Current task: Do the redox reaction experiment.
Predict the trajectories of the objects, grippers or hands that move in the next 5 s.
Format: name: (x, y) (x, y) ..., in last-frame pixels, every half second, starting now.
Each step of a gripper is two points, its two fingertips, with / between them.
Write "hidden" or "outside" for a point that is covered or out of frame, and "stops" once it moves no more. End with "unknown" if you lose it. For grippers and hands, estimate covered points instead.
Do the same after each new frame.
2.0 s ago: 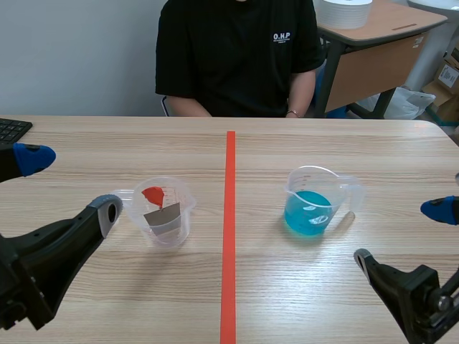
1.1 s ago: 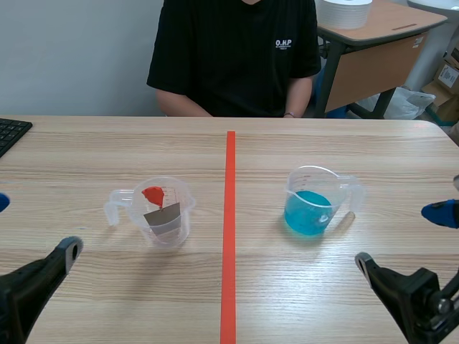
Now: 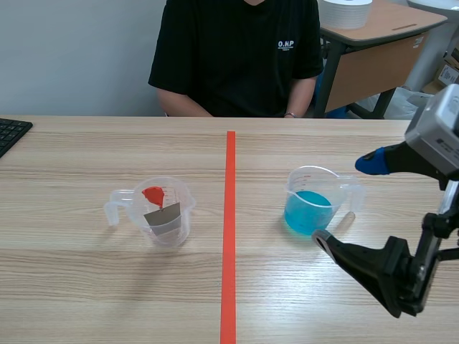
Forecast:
metal plate with red tab: (162, 215) (162, 215) (162, 215) (162, 215) (162, 215) (163, 209) (164, 198) (159, 186) (158, 144) (194, 109) (272, 101)
robot's right gripper: (321, 236)/(359, 172) (253, 219)/(287, 145) (191, 221)/(220, 149) (145, 226)/(169, 150) (150, 219)/(164, 144) (155, 193)/(161, 162) (156, 177)/(156, 175) (148, 156)/(148, 155) (149, 98)/(150, 97) (189, 47)/(190, 46) (285, 14)/(286, 13)

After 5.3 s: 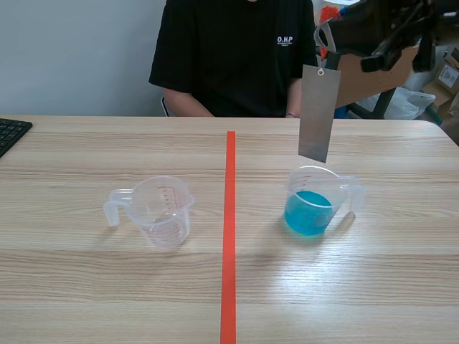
metal plate with red tab: (319, 97) (331, 113) (342, 123) (351, 129) (349, 131) stops
robot's left gripper: outside outside (6, 274)/(6, 274) (124, 206)/(124, 206) (210, 163)/(210, 163) (241, 174)/(241, 174) (274, 170)/(274, 170) (294, 174)/(294, 174) stops
robot's right gripper: (322, 35)/(323, 33) (345, 59)/(346, 58) (365, 59)/(366, 58) (370, 73)/(370, 72) (363, 81)/(364, 79) stops

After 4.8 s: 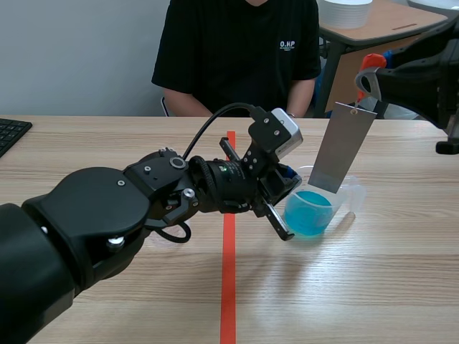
metal plate with red tab: (346, 133) (346, 133) (346, 133) (345, 135) (342, 143) (331, 159) (319, 173) stops
robot's left gripper: (294, 176)/(294, 176) (265, 168)/(265, 168) (116, 191)/(116, 191) outside outside outside outside outside stops
robot's right gripper: (363, 81)/(364, 80) (363, 81)/(364, 80) (363, 81)/(364, 80) (363, 81)/(364, 80) (356, 91)/(357, 90) (337, 118)/(338, 116) (324, 136)/(324, 135) (320, 135)/(321, 134) stops

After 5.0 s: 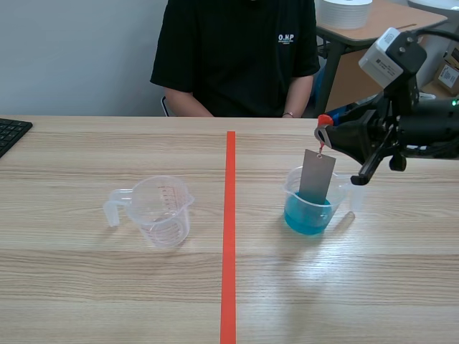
metal plate with red tab: (316, 172) (321, 152) (326, 132) (340, 103) (345, 99) stops
robot's left gripper: outside outside outside outside outside outside (101, 232)/(101, 232) (224, 187)/(224, 187) (255, 170)/(255, 170) (288, 159)/(288, 159) (298, 151)/(298, 151)
robot's right gripper: (320, 135)/(321, 134) (326, 115)/(327, 114) (336, 79)/(337, 78) (353, 40)/(354, 39) (361, 35)/(362, 34) stops

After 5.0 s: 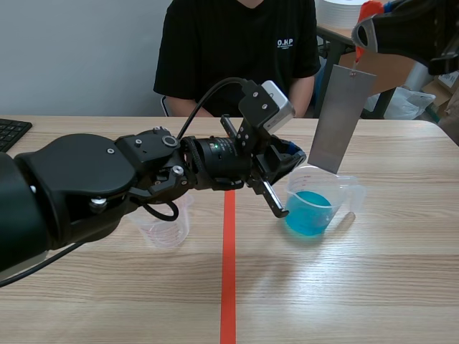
metal plate with red tab: (345, 101) (345, 101) (345, 101) (345, 101) (345, 101) (345, 100) (343, 104) (338, 114) (333, 124) (327, 154) (323, 173)
robot's left gripper: (298, 151)/(298, 151) (297, 152)/(297, 152) (297, 152)/(297, 152) (296, 152)/(296, 152) (231, 153)/(231, 153) (77, 202)/(77, 202) outside outside outside outside outside
robot's right gripper: (361, 34)/(362, 33) (361, 34)/(362, 33) (361, 34)/(362, 33) (361, 34)/(362, 33) (361, 34)/(362, 33) (362, 37)/(363, 36) (363, 36)/(365, 35) (342, 69)/(343, 68) (344, 71)/(345, 70) (351, 94)/(352, 93) (324, 138)/(325, 137)

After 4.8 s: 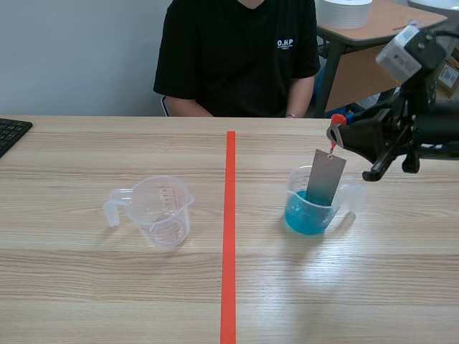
metal plate with red tab: (324, 173) (322, 174) (320, 175) (320, 175) (320, 174) (322, 173) (321, 166) (322, 155) (325, 141) (331, 120) (328, 107)
robot's right gripper: (333, 132)/(333, 131) (323, 138)/(324, 137) (323, 138)/(324, 137) (323, 138)/(324, 137) (324, 138)/(324, 137) (329, 135)/(330, 134) (329, 130)/(330, 129) (331, 107)/(332, 106) (336, 88)/(337, 87) (348, 51)/(349, 50) (345, 41)/(346, 40)

